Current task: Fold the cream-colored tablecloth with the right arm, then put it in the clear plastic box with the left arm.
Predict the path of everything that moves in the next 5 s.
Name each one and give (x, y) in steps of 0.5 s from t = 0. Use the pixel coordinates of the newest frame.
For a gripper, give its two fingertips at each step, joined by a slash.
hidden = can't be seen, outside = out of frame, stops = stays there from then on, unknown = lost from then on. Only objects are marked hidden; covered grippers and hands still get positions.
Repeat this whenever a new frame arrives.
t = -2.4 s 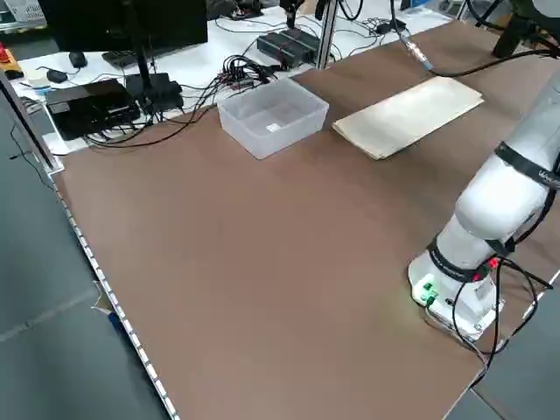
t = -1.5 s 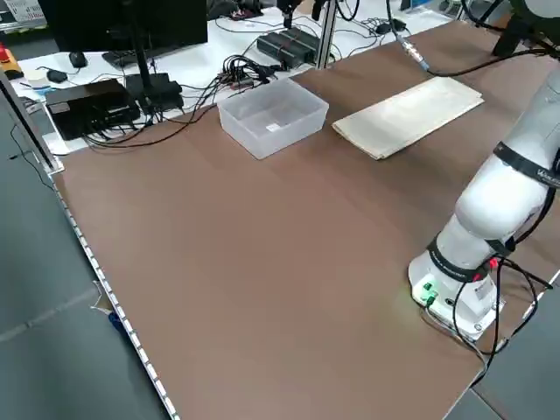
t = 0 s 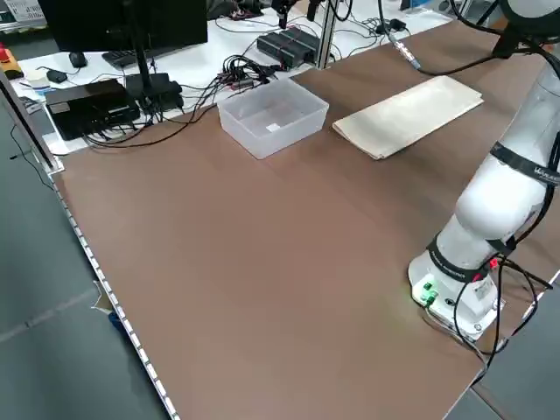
right gripper: outside outside outside outside (474, 40)/(483, 45) (474, 51)/(484, 57) (469, 59)/(478, 65) (464, 68)/(473, 73) (458, 75)/(467, 79) (452, 81)/(462, 85) (452, 84)/(462, 86)

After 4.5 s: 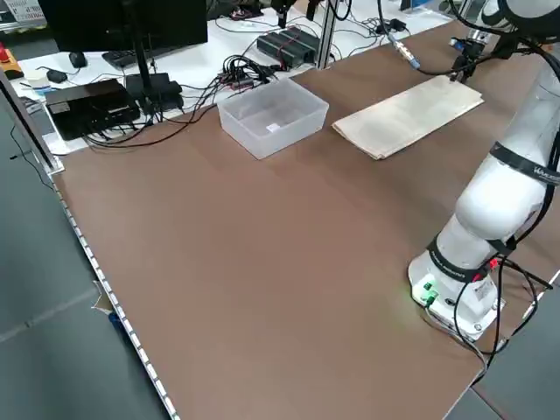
cream-colored tablecloth: (409, 116) (409, 116) (409, 116) (409, 116) (409, 116) (409, 116) (408, 117) (406, 117) (408, 116) (410, 114) (419, 109)
right gripper: (452, 81)/(462, 85) (452, 84)/(462, 86) (452, 88)/(463, 86) (452, 90)/(461, 88) (453, 91)/(459, 89) (453, 92)/(457, 90) (452, 92)/(456, 90) (451, 93)/(454, 91) (454, 87)/(458, 85) (458, 79)/(462, 77) (466, 66)/(470, 64)

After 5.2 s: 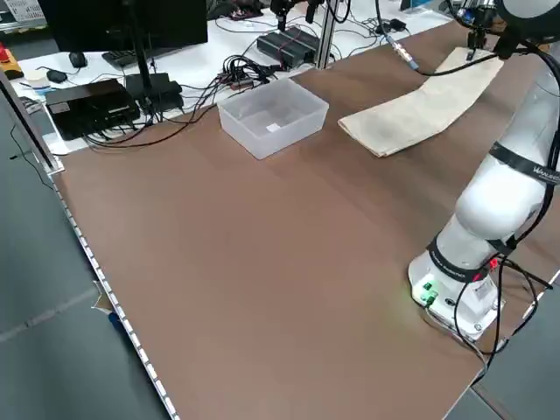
cream-colored tablecloth: (423, 107) (424, 104) (426, 101) (427, 98) (427, 96) (427, 94) (428, 93) (426, 93) (422, 94) (420, 95) (417, 96)
right gripper: (469, 60)/(473, 59) (469, 55)/(473, 53) (470, 49)/(473, 47) (470, 43)/(474, 41) (471, 37)/(474, 35) (472, 33)/(475, 31) (473, 29)/(476, 28) (469, 29)/(472, 27) (457, 34)/(460, 32) (451, 36)/(455, 34) (446, 38)/(449, 36)

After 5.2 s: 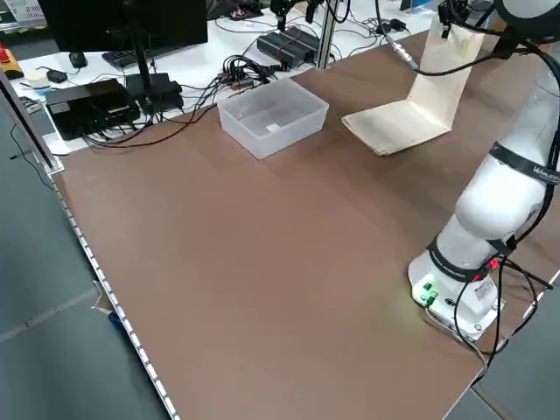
cream-colored tablecloth: (417, 96) (415, 98) (412, 100) (410, 102) (410, 103) (409, 105) (406, 107) (404, 110) (402, 113) (400, 116) (398, 118)
right gripper: (444, 39)/(447, 37) (441, 43)/(444, 42) (435, 47)/(439, 46) (428, 50)/(432, 48) (428, 53)/(431, 52) (424, 57)/(428, 55) (418, 61)/(421, 59) (411, 65)/(415, 64) (405, 73)/(409, 71) (400, 80)/(403, 78) (395, 86)/(399, 84)

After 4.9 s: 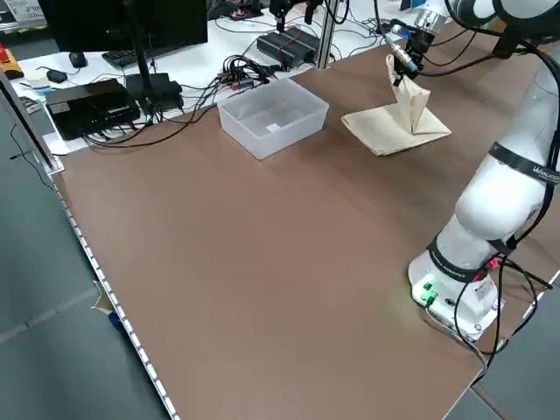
left gripper: (281, 32)/(308, 24) (281, 32)/(308, 24) (280, 32)/(308, 24) (280, 32)/(308, 24) (280, 32)/(308, 23) (290, 37)/(318, 28) (315, 52)/(341, 40) (340, 66)/(365, 53) (345, 90)/(370, 77) (346, 116)/(369, 104) (346, 124)/(369, 112)
right gripper: (396, 86)/(399, 84) (395, 88)/(398, 86) (394, 89)/(398, 88) (393, 93)/(396, 91) (390, 95)/(397, 93) (390, 93)/(401, 90) (393, 85)/(407, 85) (396, 78)/(413, 79) outside outside outside

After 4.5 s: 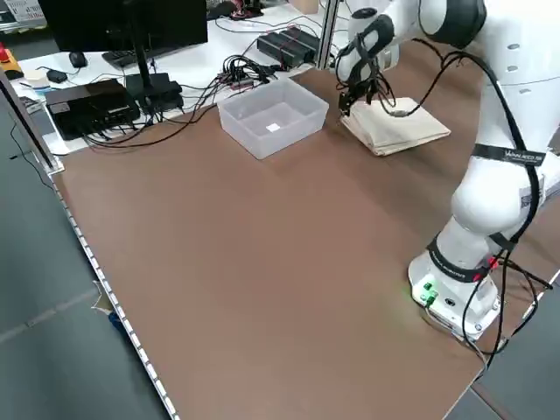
cream-colored tablecloth: (396, 125) (396, 125) (396, 125) (396, 125) (394, 125) (388, 123) (386, 123) (400, 123) (414, 123) (415, 126) (417, 128)
left gripper: (346, 116)/(369, 104) (346, 124)/(369, 112) (347, 131)/(369, 119) (351, 132)/(364, 125) (355, 125)/(360, 123) (356, 113)/(360, 110) (360, 103)/(364, 100) (381, 100)/(384, 98) (402, 98)/(405, 95) (406, 102)/(409, 100) (410, 107)/(413, 104)

